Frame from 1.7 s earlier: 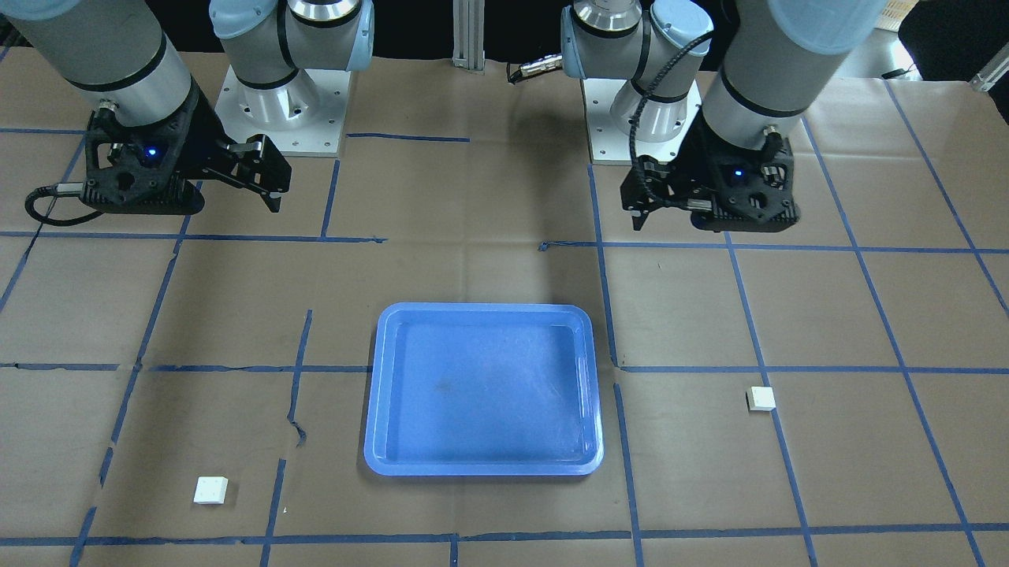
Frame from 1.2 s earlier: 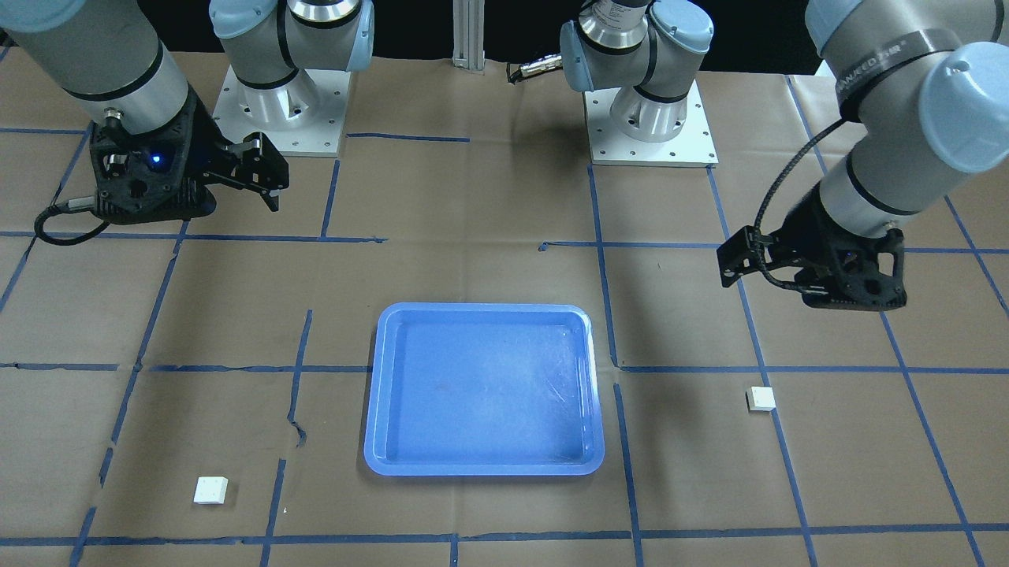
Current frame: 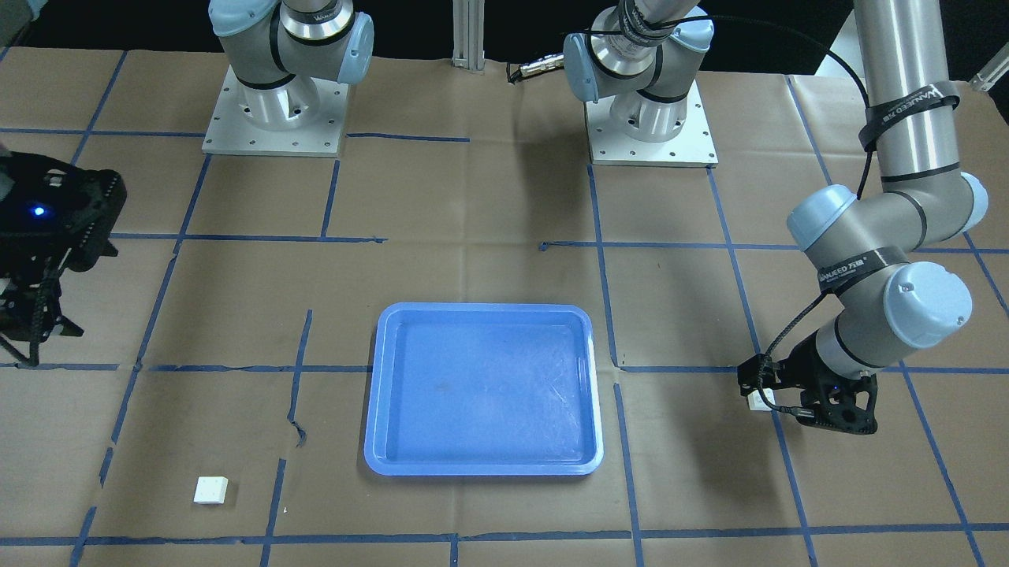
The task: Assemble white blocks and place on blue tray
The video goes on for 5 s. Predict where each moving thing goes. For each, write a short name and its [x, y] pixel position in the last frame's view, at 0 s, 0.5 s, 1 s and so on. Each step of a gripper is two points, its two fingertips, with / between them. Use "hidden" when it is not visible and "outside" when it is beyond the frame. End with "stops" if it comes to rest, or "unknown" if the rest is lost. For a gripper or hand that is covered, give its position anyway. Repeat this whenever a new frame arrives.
small white block: [761, 398] [761, 398] [761, 398] [761, 398] [632, 385] [538, 367] [516, 369] [495, 371] [486, 372] stops
small white block: [210, 490] [210, 490] [210, 490] [210, 490] [210, 490] [210, 489] [212, 488] [214, 486] [216, 476] [218, 462] [240, 443]
robot's left gripper: [799, 401]/[744, 391] [783, 402]/[733, 393] [772, 394]/[749, 390] [765, 395]/[743, 390] [637, 389]/[617, 375] [538, 370]/[529, 350] [503, 381]/[499, 361] [490, 379]/[488, 359] [494, 386]/[486, 342] [522, 356]/[508, 301] [584, 288]/[558, 230]
robot's right gripper: [110, 259]/[76, 331] [63, 362]/[47, 444] [91, 406]/[74, 488] [134, 434]/[109, 512] [188, 442]/[166, 509] [203, 449]/[185, 513] [209, 452]/[192, 512] [211, 467]/[202, 501] [204, 476]/[197, 501] [186, 474]/[177, 501] [231, 426]/[226, 452]

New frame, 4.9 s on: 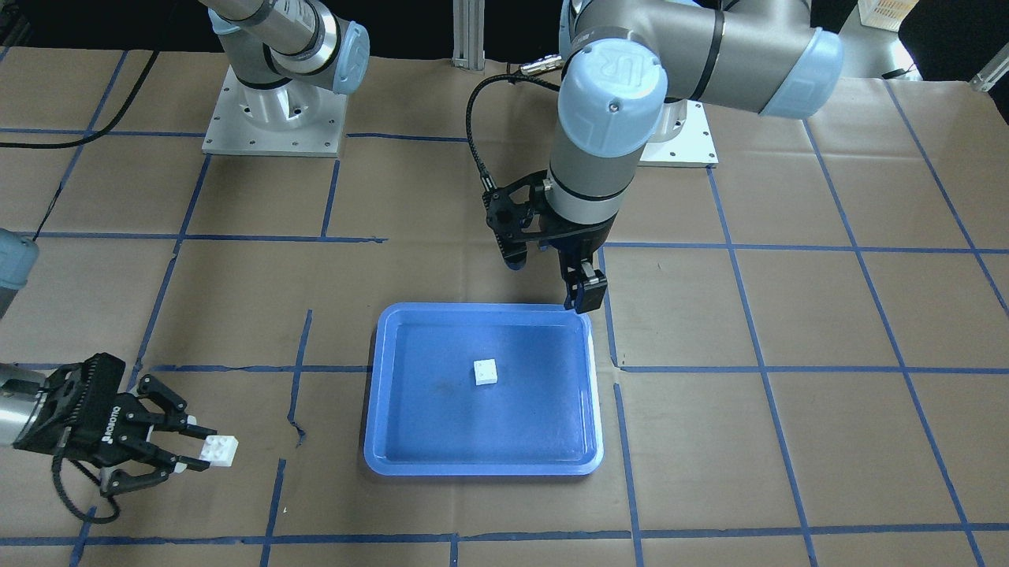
small white block: [219, 450] [311, 420] [402, 389] [442, 377] [453, 374] [464, 372] stops
robot's left gripper: [569, 304]/[546, 246] [612, 247]/[577, 192] [685, 209]/[627, 165] [757, 175]/[681, 154] [775, 117]/[696, 108] [770, 116]/[692, 108] [772, 115]/[694, 107] [781, 125]/[701, 118] [786, 121]/[704, 115] [768, 150]/[689, 143] [752, 235]/[678, 234]
robot's right gripper: [213, 439]/[207, 465] [308, 384]/[306, 409] [401, 371]/[399, 394] [449, 357]/[448, 379] [454, 361]/[453, 382] [457, 362]/[456, 382] [460, 360]/[460, 381] stops

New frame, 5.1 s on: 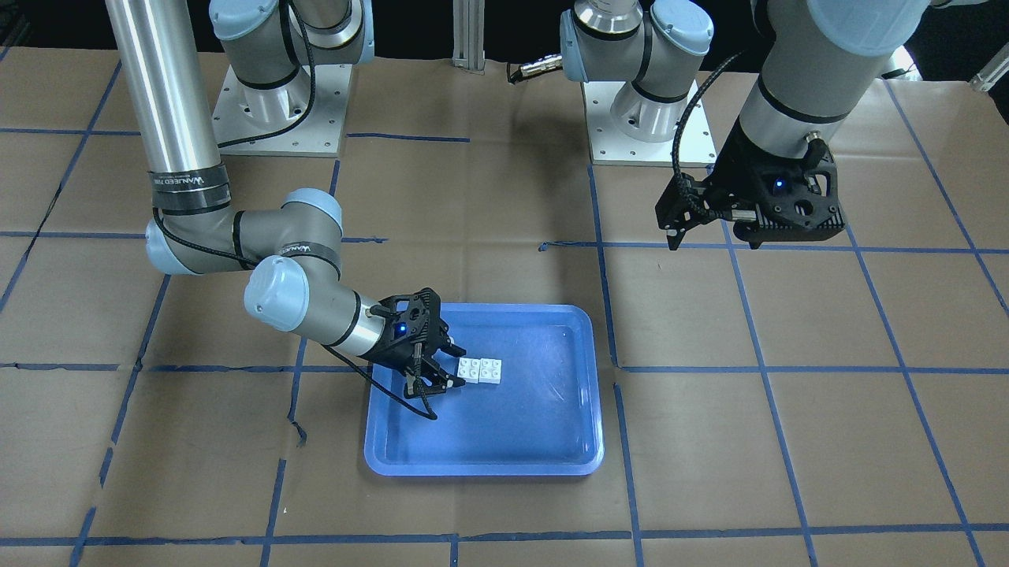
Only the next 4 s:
robot's left gripper: [748, 240]/[674, 241] [725, 233]/[651, 239] [729, 197]/[653, 201] stops
robot's right gripper: [462, 355]/[461, 382] [462, 354]/[461, 381] [465, 352]/[464, 380] [465, 352]/[464, 383] [452, 346]/[438, 401] [412, 335]/[374, 386] [350, 304]/[287, 339] [295, 241]/[213, 255] [262, 177]/[178, 183]

